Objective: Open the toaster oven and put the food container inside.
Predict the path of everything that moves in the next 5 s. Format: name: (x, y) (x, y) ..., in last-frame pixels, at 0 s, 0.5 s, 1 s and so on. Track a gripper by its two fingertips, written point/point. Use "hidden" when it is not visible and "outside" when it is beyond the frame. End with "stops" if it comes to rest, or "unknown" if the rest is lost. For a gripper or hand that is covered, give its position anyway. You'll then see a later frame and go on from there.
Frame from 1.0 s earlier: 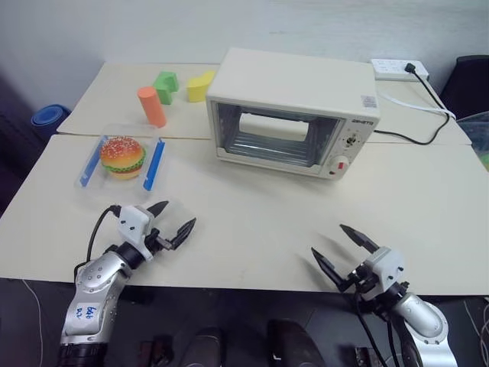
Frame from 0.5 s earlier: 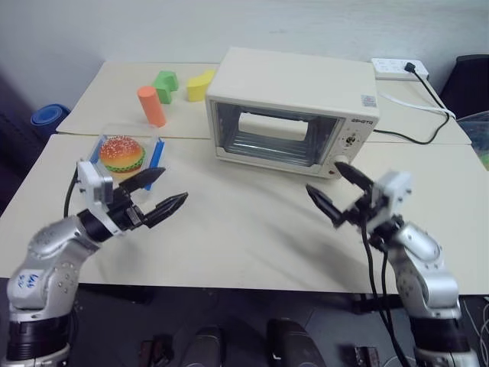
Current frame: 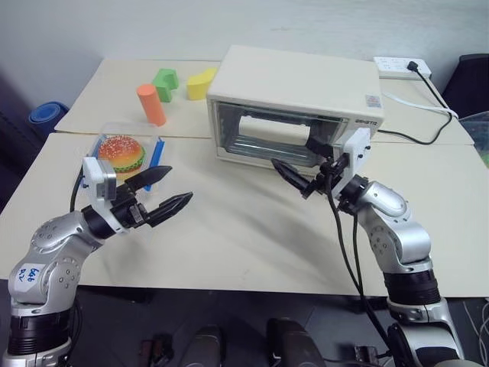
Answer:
glass toaster oven door: (274, 136) (269, 153) (263, 180) (261, 193) stops
clear food container with burger: (122, 162) (122, 162) (122, 162) (122, 162) (122, 162) (122, 162) (122, 162) (131, 154) (128, 161) (222, 161) (260, 171)
left gripper: (172, 167)/(193, 193) (196, 153)/(205, 166) (221, 157)/(222, 160) (227, 187)/(228, 189) (90, 196)/(126, 204) (53, 213)/(88, 206) (114, 177)/(118, 183) (103, 172)/(108, 178) (83, 166)/(86, 176) (176, 151)/(174, 161) (217, 146)/(217, 154)
right gripper: (271, 159)/(304, 139) (270, 193)/(298, 166) (277, 229)/(294, 196) (332, 232)/(359, 204) (306, 230)/(324, 192) (290, 230)/(303, 188) (290, 238)/(301, 197) (290, 236)/(303, 196) (290, 237)/(304, 197) (311, 245)/(330, 208) (316, 245)/(339, 210)

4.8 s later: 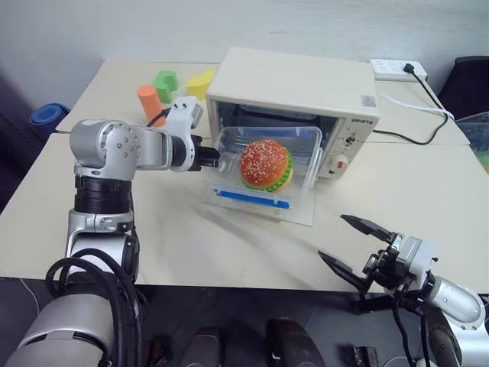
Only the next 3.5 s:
glass toaster oven door: (261, 193) (261, 193) (261, 193) (261, 193) (261, 193) (261, 193) (261, 178) (266, 141)
clear food container with burger: (264, 167) (254, 176) (264, 164) (271, 144) (272, 135) (269, 136) stops
left gripper: (219, 154)/(219, 163) (215, 135)/(215, 140) (227, 167)/(228, 170) (236, 161)/(238, 164) (217, 161)/(218, 165) (195, 177)/(198, 198) (183, 173)/(192, 209) (170, 152)/(186, 180)
right gripper: (318, 251)/(341, 216) (313, 236)/(337, 202) (294, 205)/(301, 194) (285, 176)/(286, 174) (291, 172)/(292, 170) (306, 200)/(308, 197) (314, 202)/(315, 199) (313, 148)/(316, 145)

